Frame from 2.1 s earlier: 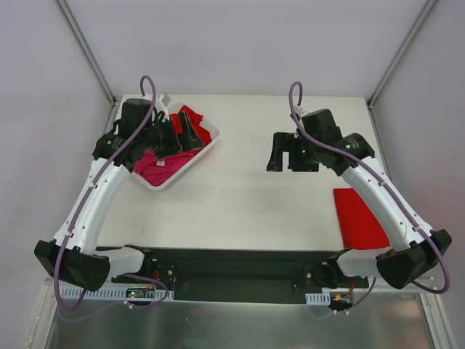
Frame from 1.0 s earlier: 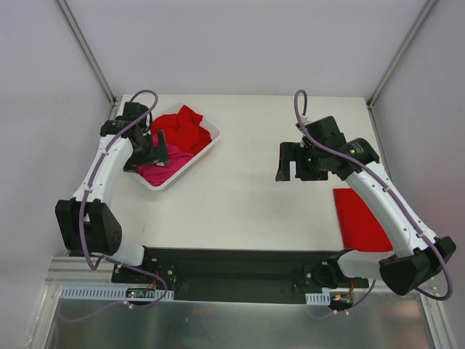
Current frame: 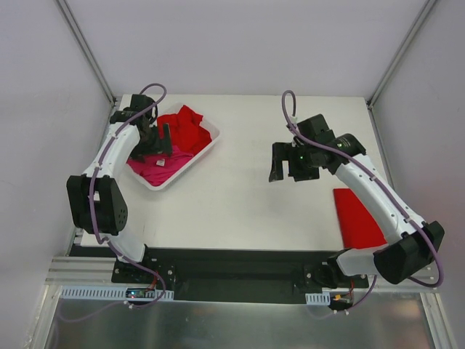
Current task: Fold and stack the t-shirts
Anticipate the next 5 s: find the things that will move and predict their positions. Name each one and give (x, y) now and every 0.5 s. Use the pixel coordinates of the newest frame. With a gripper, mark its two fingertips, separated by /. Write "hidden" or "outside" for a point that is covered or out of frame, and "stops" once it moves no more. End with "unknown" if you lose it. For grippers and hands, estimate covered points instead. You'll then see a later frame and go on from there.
pink t-shirt: (160, 161) (175, 175) (191, 189) (198, 198) (198, 203) (197, 205) (194, 203) (193, 203) (193, 205) (181, 196) (175, 193)
white plastic basket: (169, 146) (169, 146) (169, 146) (169, 146) (168, 146) (166, 145) (166, 144) (165, 144) (145, 147) (117, 158) (116, 161)
crumpled red t-shirt: (181, 132) (181, 132) (181, 132) (180, 132) (179, 132) (177, 132) (177, 132) (176, 132) (152, 136) (111, 152) (113, 151)
dark green t-shirt: hidden hidden (150, 165) (149, 165) (149, 164) (148, 164) (147, 163) (146, 163) (136, 164) (120, 178) (121, 180)
robot's left gripper: (144, 161)/(168, 157) (165, 139)/(166, 139) (176, 136)/(177, 136) (176, 169)/(200, 166) (166, 180)/(193, 177) (165, 184)/(171, 183) (167, 178)/(169, 177) (146, 179)/(173, 176) (165, 174)/(167, 174) (144, 163)/(150, 162) (137, 157)/(150, 156)
robot's right gripper: (270, 179)/(295, 179) (272, 186)/(296, 185) (273, 188)/(297, 188) (270, 190)/(294, 190) (270, 195)/(294, 195) (272, 199)/(296, 198) (272, 201)/(296, 200) (272, 202)/(295, 200) stops

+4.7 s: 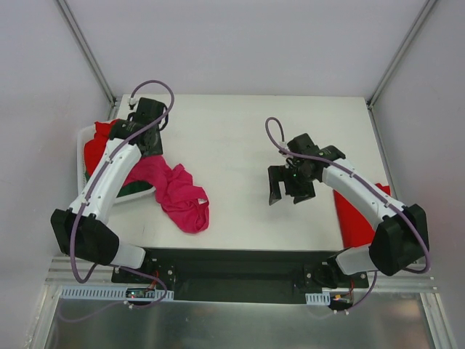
pink t-shirt: (174, 191) (175, 194) (176, 194) (175, 193) (178, 177) (212, 207) (237, 230) (238, 230) (238, 230) (238, 231) (242, 208)
robot's left gripper: (137, 154)/(150, 153) (139, 164)/(152, 163) (148, 167)/(152, 166) (151, 161)/(151, 161) (169, 130)/(170, 130) (185, 109)/(186, 109) (196, 124)/(213, 126) (188, 199)/(213, 196) (180, 234)/(205, 235) (205, 225)/(229, 229) (232, 207)/(233, 207)

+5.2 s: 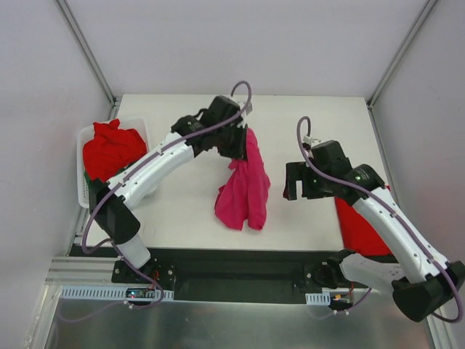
pink t-shirt: (244, 186) (248, 157) stops
white plastic basket: (116, 163) (116, 163) (116, 163) (116, 163) (119, 158) (119, 140) (162, 129) (154, 129) (150, 120) (151, 117) (151, 116)
crumpled red t-shirt: (113, 151) (113, 151) (113, 151) (113, 151) (113, 149) (116, 131) (164, 118) (162, 117) (156, 109) (156, 106) (156, 105)
dark green t-shirt: (121, 180) (121, 180) (121, 180) (121, 180) (126, 173) (121, 156) (146, 142) (141, 139) (135, 131) (136, 128) (135, 126)
robot's left gripper: (244, 158)/(246, 158) (222, 159)/(248, 164) (151, 185)/(180, 182) (144, 184)/(171, 179) (158, 180)/(161, 180) (155, 158)/(158, 159) (175, 162)/(177, 163) (156, 165)/(158, 167) (155, 157)/(157, 159) (142, 142)/(159, 159) (158, 117)/(178, 134)
robot's right gripper: (284, 195)/(309, 193) (287, 194)/(313, 191) (281, 195)/(305, 193) (281, 197)/(305, 194) (283, 199)/(307, 196) (285, 201)/(309, 197) (282, 203)/(306, 199) (279, 202)/(303, 199) (281, 203)/(304, 199) (279, 205)/(302, 201) (276, 205)/(298, 202)

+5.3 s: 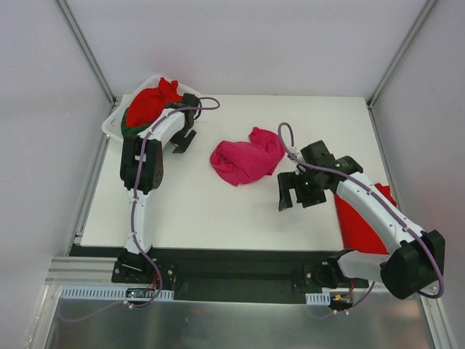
white plastic basket: (151, 116) (148, 116) (143, 120) (141, 124) (141, 125) (142, 125) (142, 125) (141, 120) (139, 115) (141, 116) (154, 120)
crumpled red t-shirt: (155, 105) (152, 106) (148, 109) (149, 112) (150, 113) (151, 113) (151, 113) (148, 108) (145, 103) (149, 104) (165, 110)
dark green t-shirt: (135, 126) (133, 127) (128, 130) (127, 136) (130, 141) (132, 142) (133, 142) (130, 136) (126, 130) (127, 130) (139, 130)
robot's left gripper: (153, 137)/(171, 152) (163, 145)/(165, 146) (152, 146)/(153, 147) (137, 130)/(155, 148) (113, 135)/(139, 133) (126, 165)/(142, 146) (115, 168)/(127, 146) (114, 178)/(126, 163) (108, 146)/(110, 145) (112, 156)/(115, 154) (119, 153)/(123, 152)
robot's right gripper: (280, 209)/(303, 206) (280, 209)/(302, 206) (279, 210)/(301, 207) (277, 211)/(299, 208) (276, 210)/(298, 208) (276, 212)/(298, 209) (276, 214)/(298, 211) stops

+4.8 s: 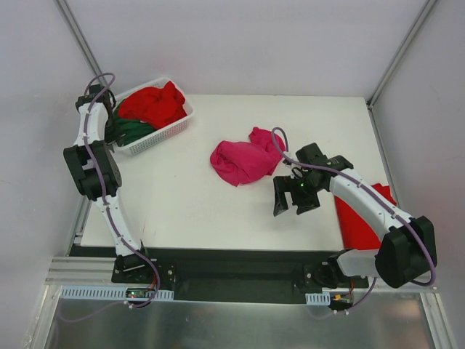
white plastic basket: (144, 117) (158, 124) (139, 133) (139, 133) (136, 118) (135, 115) (135, 112) (135, 108) stops
crumpled red t-shirt: (153, 105) (170, 116) (150, 126) (150, 126) (147, 109) (147, 105) (148, 104) stops
dark green t-shirt: (130, 129) (141, 133) (121, 141) (121, 141) (121, 129) (121, 126) (120, 121) (119, 116) (118, 112) stops
robot's left gripper: (113, 154)/(116, 152) (111, 154)/(117, 153) (87, 162)/(112, 154) (137, 192)/(161, 182) (113, 153)/(137, 146) (86, 189)/(110, 183) (86, 173)/(110, 164) (87, 165)/(108, 156) (118, 155)/(140, 145) (133, 150)/(155, 141) (158, 180)/(182, 170)
robot's right gripper: (275, 214)/(297, 213) (274, 214)/(296, 213) (274, 215)/(296, 213) (272, 213)/(294, 212) (274, 212)/(295, 211) (274, 215)/(295, 214) (274, 215)/(295, 214) (274, 216)/(296, 214) (274, 216)/(296, 214) (276, 209)/(298, 207) (260, 148)/(282, 144)

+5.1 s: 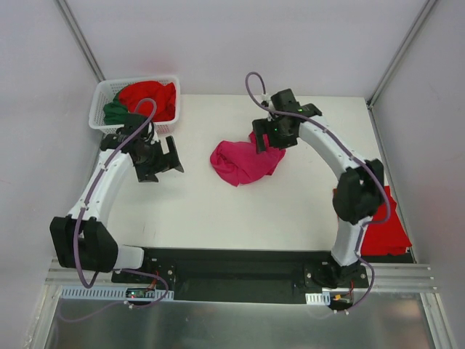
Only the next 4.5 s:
pink t-shirt: (248, 157) (248, 157) (246, 158) (245, 152) (277, 156) (302, 166) (258, 163) (215, 167) (232, 181) (238, 191)
robot's left gripper: (158, 179)/(182, 170) (154, 177)/(179, 168) (156, 185)/(180, 176) (159, 186)/(183, 176) (165, 184)/(188, 176) (174, 185)/(198, 176) (175, 183)/(199, 174) (171, 183)/(195, 175) (163, 179)/(189, 172) (189, 195)/(214, 193)
robot's right gripper: (258, 152)/(279, 148) (266, 146)/(285, 143) (263, 149)/(273, 148) (258, 138)/(258, 138) (294, 105)/(294, 105) (323, 110)/(323, 110) (252, 130)/(252, 130) (213, 89)/(213, 89) (267, 95)/(287, 88) (251, 151)/(270, 144)

